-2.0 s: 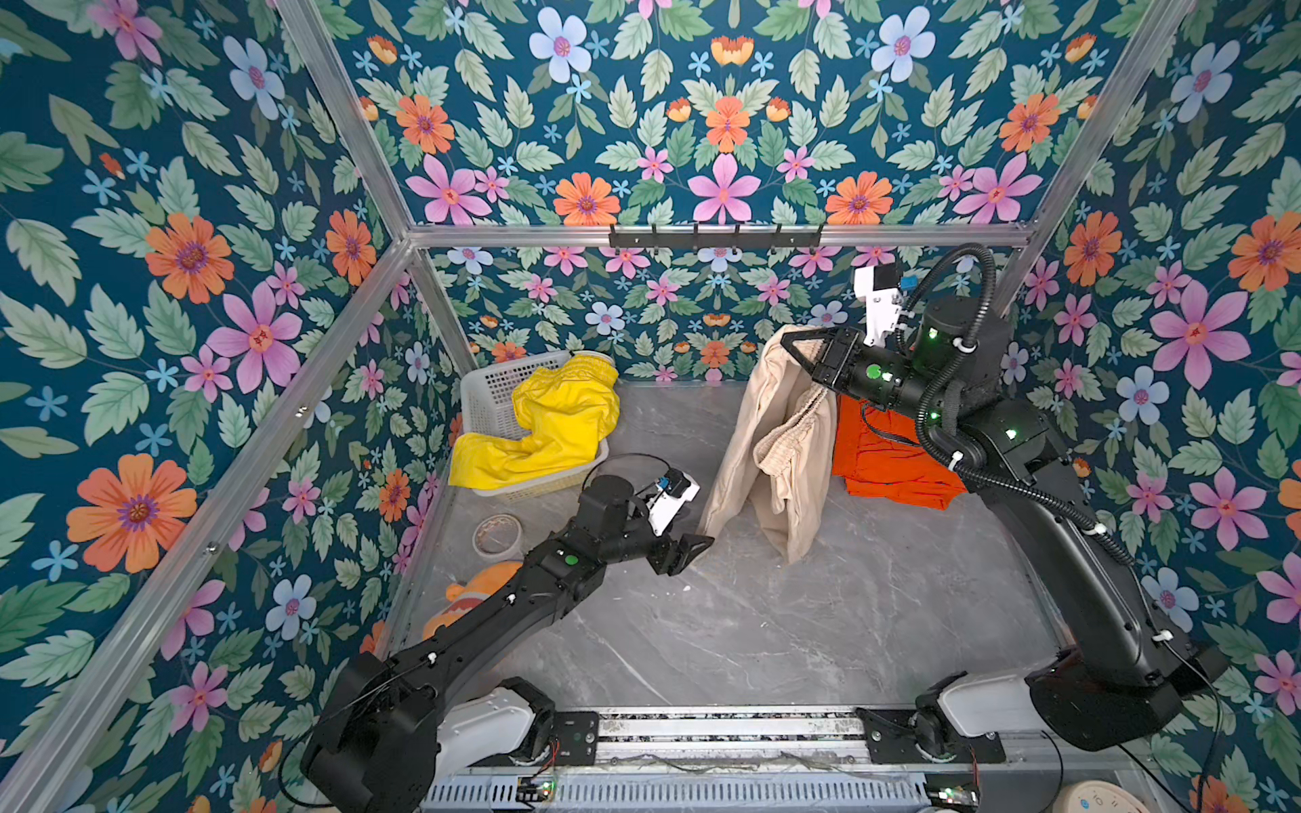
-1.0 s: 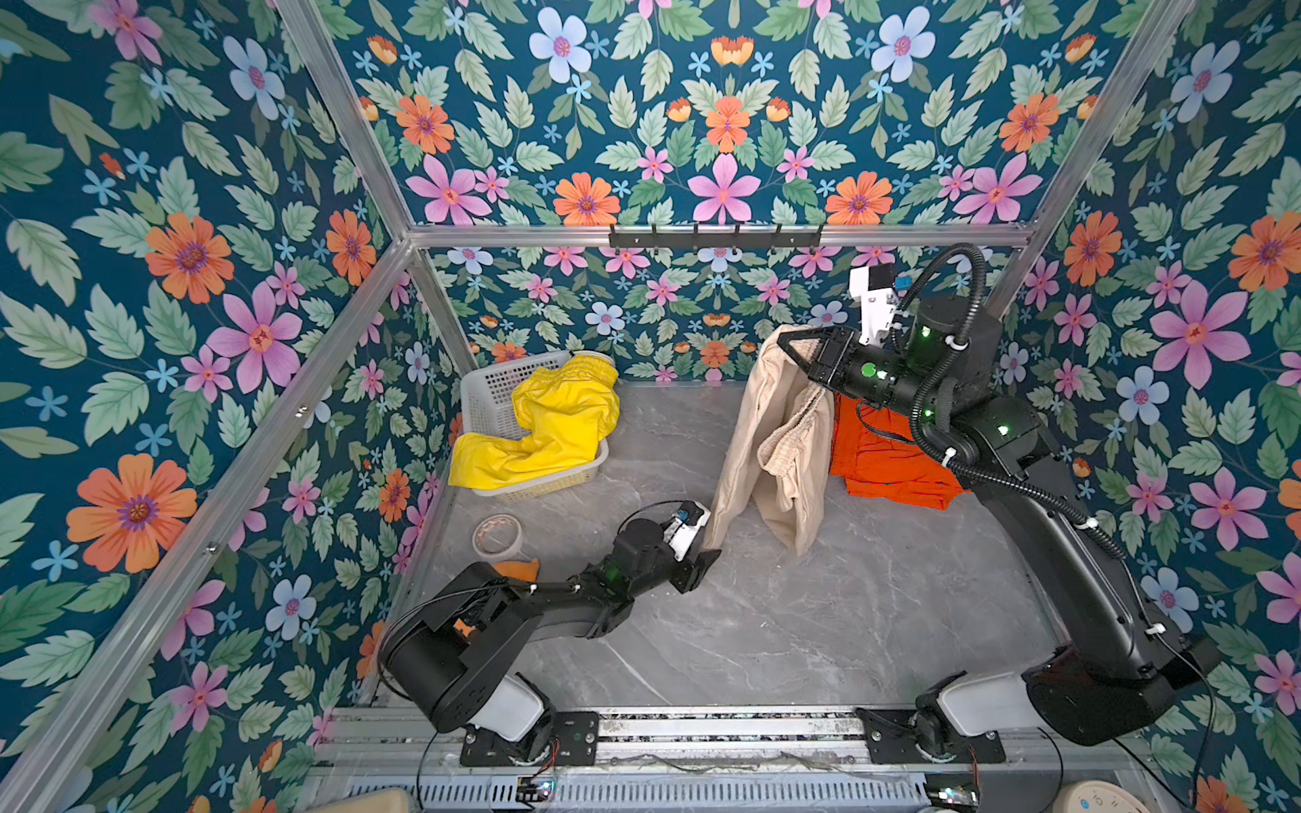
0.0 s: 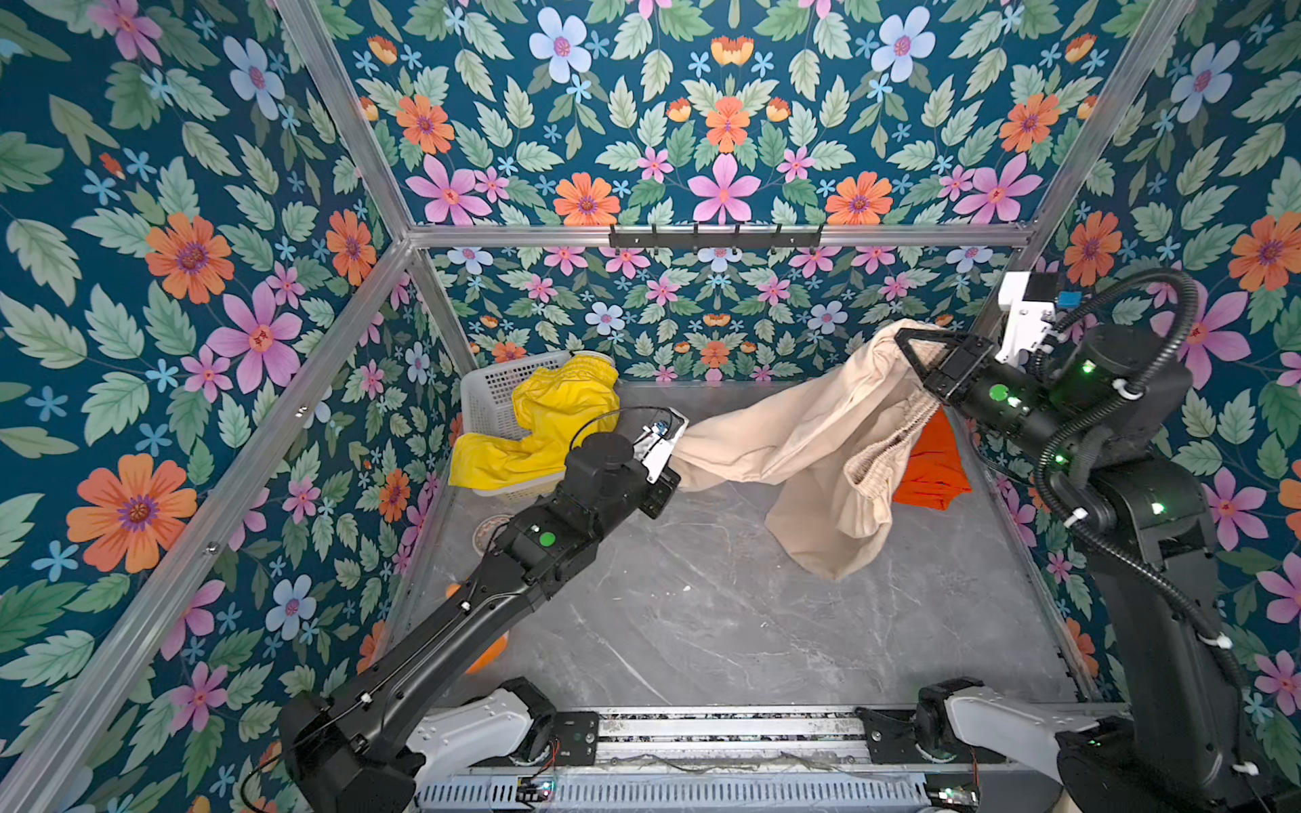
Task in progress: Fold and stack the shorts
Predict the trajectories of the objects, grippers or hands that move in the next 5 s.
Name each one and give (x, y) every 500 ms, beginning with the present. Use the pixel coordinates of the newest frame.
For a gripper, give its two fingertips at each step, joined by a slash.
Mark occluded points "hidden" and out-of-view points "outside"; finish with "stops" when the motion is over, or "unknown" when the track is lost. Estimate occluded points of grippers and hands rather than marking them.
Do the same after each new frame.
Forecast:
beige shorts: (829, 447) (789, 467) (758, 406) (747, 370) (743, 413) (731, 379) (742, 454) (755, 518) (761, 540) (755, 554) (745, 565)
robot's left gripper: (673, 452)/(673, 452) (579, 400)/(579, 400) (565, 314)/(565, 314) (546, 328)/(546, 328) (540, 334)/(540, 334) (556, 246)/(556, 246) (589, 449)/(589, 449) (594, 541)/(594, 541) (594, 560)/(594, 560) (609, 581)/(617, 611) (624, 505)/(649, 530)
robot's right gripper: (906, 340)/(907, 340) (928, 404)/(929, 404) (863, 324)/(864, 325) (877, 349)/(878, 350) (883, 380)/(883, 381) (872, 276)/(872, 276) (839, 483)/(839, 484) (833, 607)/(833, 608) (835, 636)/(836, 638) (844, 635)/(863, 663) (870, 562)/(897, 587)

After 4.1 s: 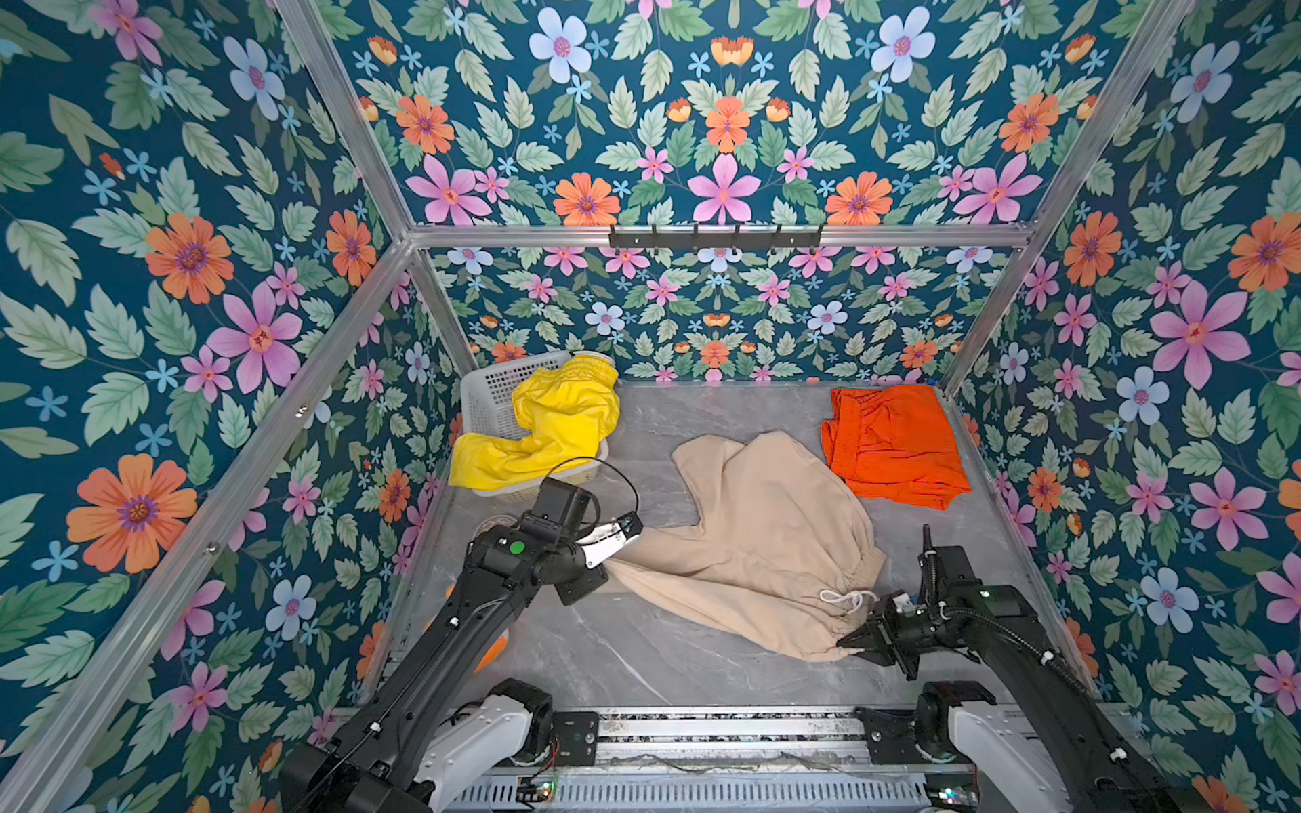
beige shorts: (762, 545) (753, 556) (743, 568) (734, 579) stops
robot's left gripper: (596, 567)/(596, 567) (612, 570)/(623, 604) (632, 490)/(659, 508) (658, 453)/(686, 450) (668, 462)/(693, 458) (676, 459)/(676, 459) (634, 490)/(634, 490) (616, 470)/(638, 464) (673, 437)/(700, 443) (685, 454)/(708, 464) (705, 465)/(705, 465)
robot's right gripper: (838, 644)/(838, 645) (850, 621)/(873, 649) (866, 550)/(891, 573) (855, 539)/(879, 560) (846, 547)/(867, 567) (855, 552)/(866, 562) (870, 547)/(878, 553) (862, 509)/(882, 524) (820, 499)/(841, 509) (816, 522)/(836, 534) (814, 519)/(833, 531)

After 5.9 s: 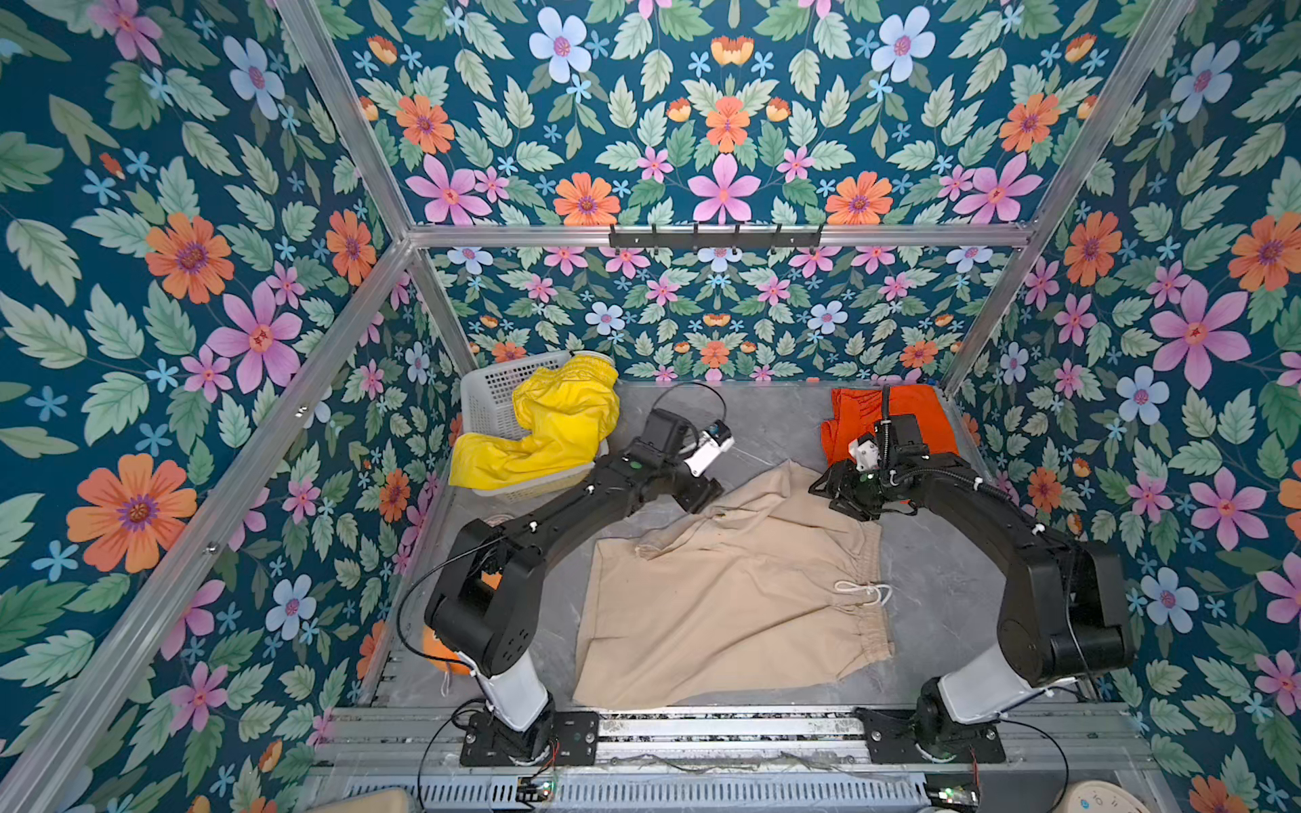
beige shorts: (732, 593) (732, 593) (732, 593) (732, 590) (729, 582) (726, 573) (723, 565) (721, 561) (720, 557) stops
robot's left gripper: (704, 472)/(724, 494) (711, 501)/(725, 528) (726, 496)/(732, 520) (735, 498)/(735, 498) (696, 410)/(696, 410) (654, 385)/(672, 404) (670, 408)/(693, 421) (702, 468)/(721, 475) (700, 451)/(719, 457) (694, 443)/(714, 450) (687, 434)/(709, 440)
robot's right gripper: (811, 490)/(828, 502) (800, 499)/(818, 510) (800, 502)/(818, 513) (801, 511)/(819, 522) (806, 533)/(824, 546) (804, 502)/(826, 517) (863, 534)/(889, 556) (870, 594)/(897, 623) (865, 600)/(892, 629) (836, 596)/(858, 624) (840, 613)/(843, 617)

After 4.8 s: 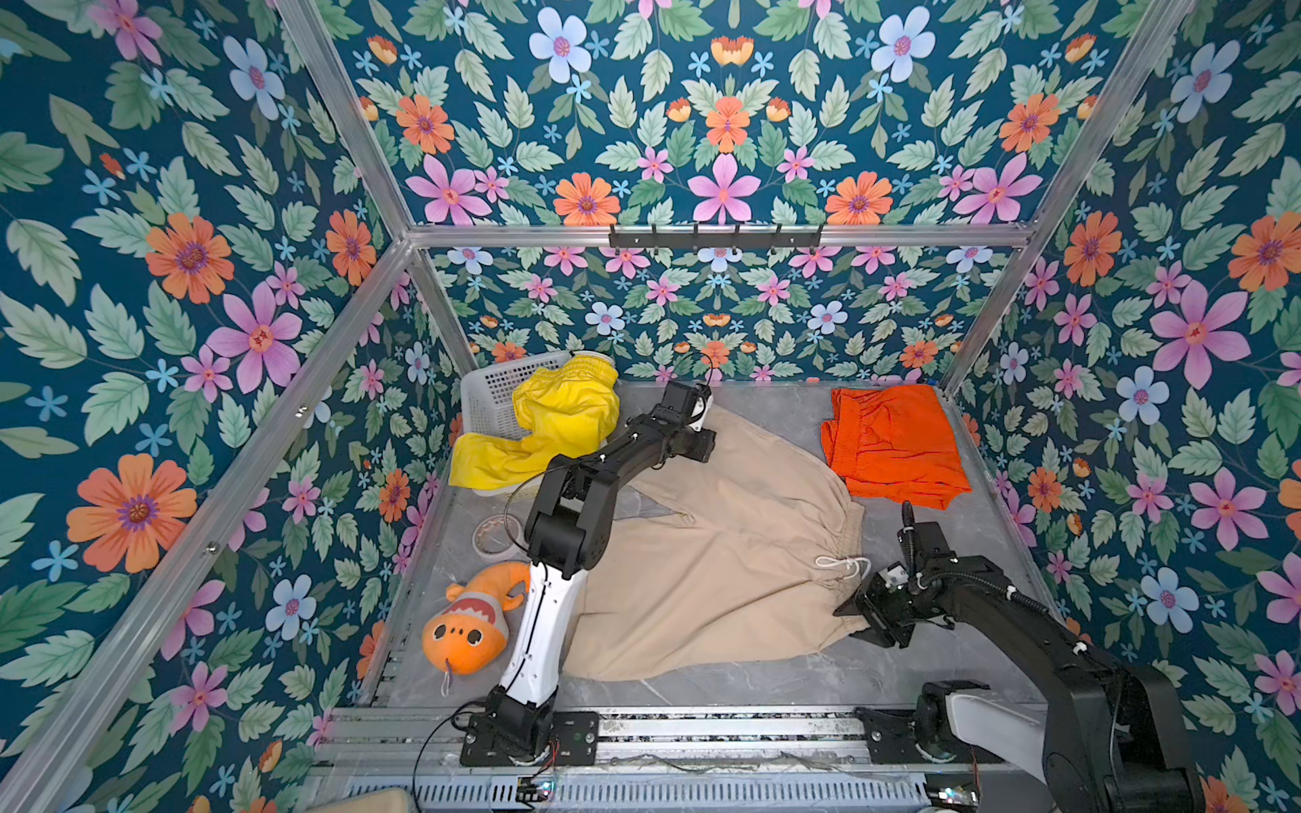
beige shorts: (716, 553) (712, 546) (709, 543) (709, 543) (709, 543) (709, 543) (714, 532) (723, 518) (730, 510) (732, 504) (742, 502)
robot's left gripper: (692, 439)/(713, 445) (661, 465)/(686, 464) (590, 606)/(614, 587) (569, 686)/(591, 661) (566, 692)/(590, 667) (567, 697)/(588, 674) (576, 660)/(577, 659) (559, 564)/(559, 563) (567, 472)/(567, 472) (609, 409)/(609, 409) (642, 394)/(642, 394)
robot's right gripper: (834, 612)/(848, 628) (841, 604)/(842, 606) (841, 602)/(843, 604) (841, 604)/(842, 606) (841, 603)/(842, 605) (840, 600)/(841, 602) (841, 593)/(842, 594) (852, 606)/(853, 607) (845, 596)/(846, 597) (855, 561)/(856, 562) (862, 553)/(862, 554)

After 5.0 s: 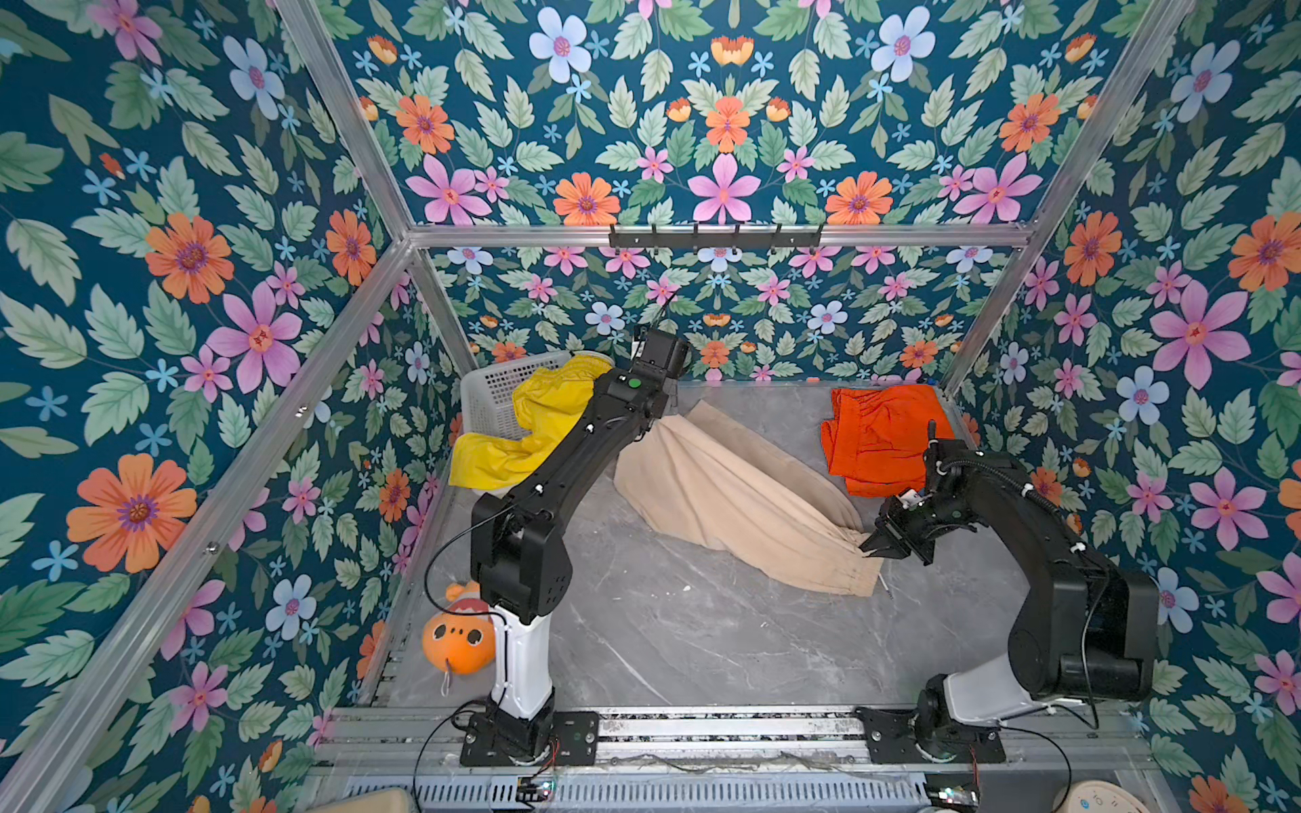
robot's left gripper: (642, 394)/(642, 394) (665, 396)/(665, 396) (675, 396)/(688, 396) (668, 375)/(695, 373) (682, 452)/(706, 453) (678, 482)/(701, 482) (656, 509)/(683, 509) (752, 464)/(779, 487) (867, 549)/(872, 591) (858, 567)/(861, 607) (852, 562)/(855, 574)
robot's right gripper: (862, 553)/(862, 554) (863, 552)/(864, 553) (874, 516)/(887, 535) (882, 498)/(901, 515) (833, 520)/(851, 534) (848, 539)/(866, 555) (860, 535)/(879, 549) (918, 519)/(929, 539) (955, 522)/(957, 545) (958, 524)/(959, 547) (952, 530)/(953, 555)

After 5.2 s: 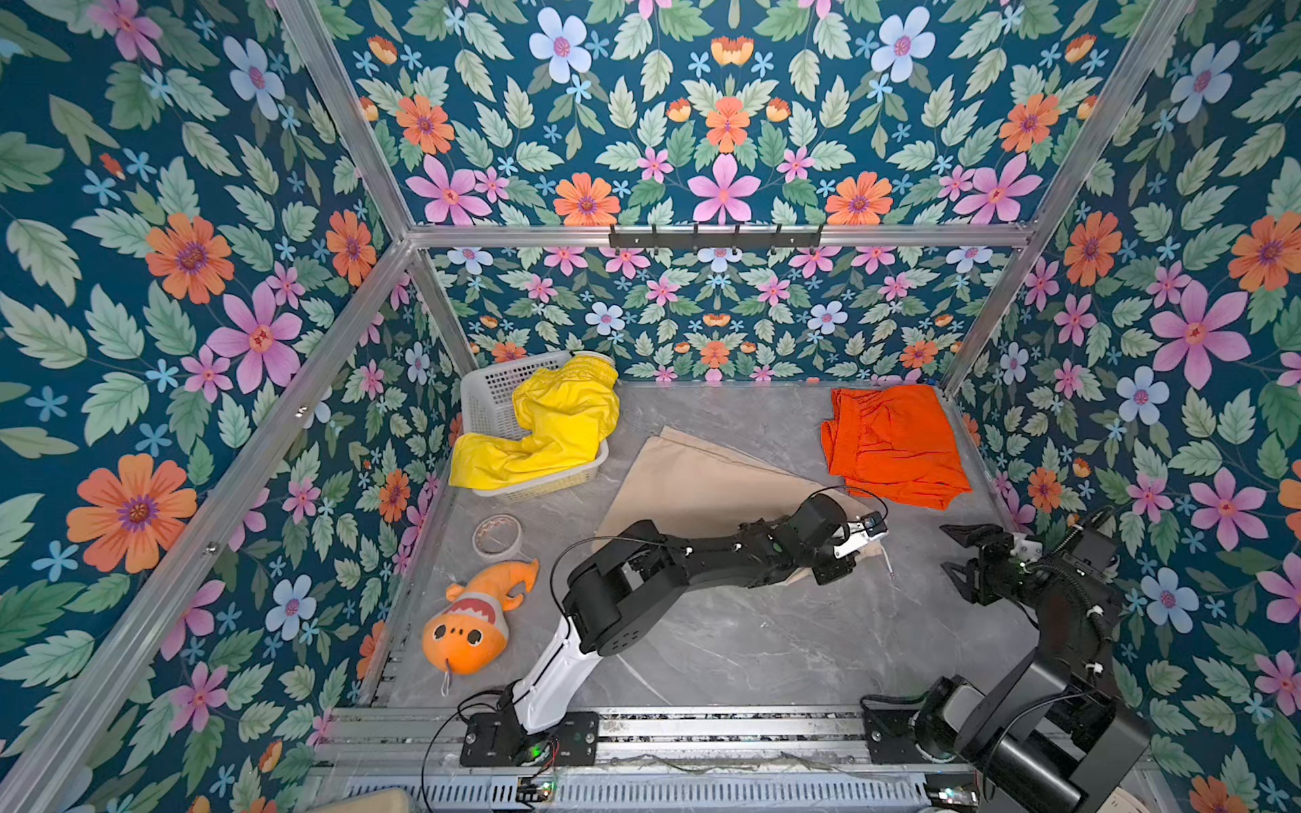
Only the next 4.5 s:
beige shorts: (734, 514) (739, 512) (742, 512) (742, 512) (748, 515) (777, 528) (784, 531) (768, 534) (752, 537) (750, 545)
robot's left gripper: (853, 547)/(856, 553) (856, 525)/(859, 529) (857, 525)/(860, 529) (862, 531)/(865, 537) (852, 513)/(871, 545) (723, 481)/(751, 489) (675, 520)/(697, 517) (684, 528)/(693, 526) stops
robot's right gripper: (943, 527)/(945, 559) (911, 525)/(913, 568) (902, 512)/(899, 556) (866, 500)/(867, 543) (866, 519)/(870, 536) (902, 515)/(907, 520) (885, 485)/(893, 488) (825, 477)/(834, 478) (743, 492)/(752, 491) (711, 518)/(719, 518)

